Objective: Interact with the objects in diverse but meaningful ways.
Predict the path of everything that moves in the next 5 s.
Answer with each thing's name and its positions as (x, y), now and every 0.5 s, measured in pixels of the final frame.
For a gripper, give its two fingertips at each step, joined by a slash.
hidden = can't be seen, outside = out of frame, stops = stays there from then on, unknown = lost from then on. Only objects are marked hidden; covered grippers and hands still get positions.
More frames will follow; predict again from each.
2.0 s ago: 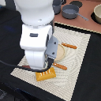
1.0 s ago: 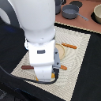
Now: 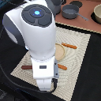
yellow toy bread loaf: hidden hidden hidden hidden (49, 77) (47, 74) (46, 71) hidden hidden hidden hidden
gripper: (46, 79)/(46, 64) (47, 81)/(47, 66) (47, 81)/(47, 66) (47, 79)/(47, 68) (50, 81)/(49, 71) (52, 80)/(52, 68) (45, 73)/(45, 61) (36, 71)/(37, 59) (30, 70)/(31, 59) (23, 69)/(25, 58) (16, 67)/(19, 56)

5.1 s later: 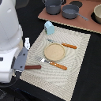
yellow toy bread loaf: hidden (13, 57) (12, 55) (12, 57) (12, 59) stops
gripper: (15, 66)/(17, 55) (12, 60)/(15, 51) (11, 58)/(14, 49) (11, 60)/(13, 52) (11, 60)/(14, 53) (13, 61)/(16, 48) (17, 51)/(23, 38) (33, 36)/(36, 24) (47, 25)/(46, 16) (53, 21)/(49, 12) (53, 24)/(49, 15)

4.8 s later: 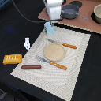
light blue toy carton: (49, 28) (49, 28) (49, 28) (49, 27) (50, 26) (55, 26) (63, 26) (69, 27) (69, 32) (68, 33) (67, 33)
gripper: (53, 23)/(49, 14) (53, 25)/(49, 16) (53, 26)/(49, 17) (53, 27)/(48, 19) (52, 27)/(49, 21) (59, 24)/(56, 19) (69, 20)/(65, 15) (75, 26)/(70, 21) (73, 31)/(69, 26) (71, 32)/(67, 26) (72, 33)/(66, 25)

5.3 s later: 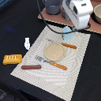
gripper: (75, 29)/(69, 20) (67, 26)/(63, 16) (57, 29)/(56, 19) (49, 34)/(52, 24) (41, 38)/(47, 29) (33, 40)/(42, 32) (26, 41)/(38, 35) (24, 39)/(38, 37) (21, 40)/(35, 39) (18, 41)/(31, 42) (19, 42)/(31, 42)

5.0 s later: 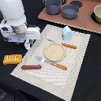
small white and blue toy bottle: (27, 44) (26, 44) (25, 34) (24, 24) (31, 16) (43, 9) (54, 6) (61, 6) (68, 5) (73, 5) (76, 3)
gripper: (19, 42)/(31, 42) (23, 43)/(29, 43) (20, 37)/(24, 37) (17, 23)/(21, 23) (28, 15)/(33, 14) (40, 8)/(45, 7) (50, 5)/(55, 4) (59, 5)/(63, 3) (66, 5)/(70, 3) (71, 3)/(75, 0) (73, 1)/outside

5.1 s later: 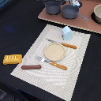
small white and blue toy bottle: (76, 3) (74, 4) (70, 12) stops
gripper: (73, 2)/outside (71, 3)/(75, 1) (69, 4)/outside outside (64, 1)/outside (59, 9)/(74, 5) (50, 19)/(67, 17) (40, 31)/(58, 29) (38, 40)/(51, 32) (35, 47)/(43, 36) (31, 57)/(34, 43)

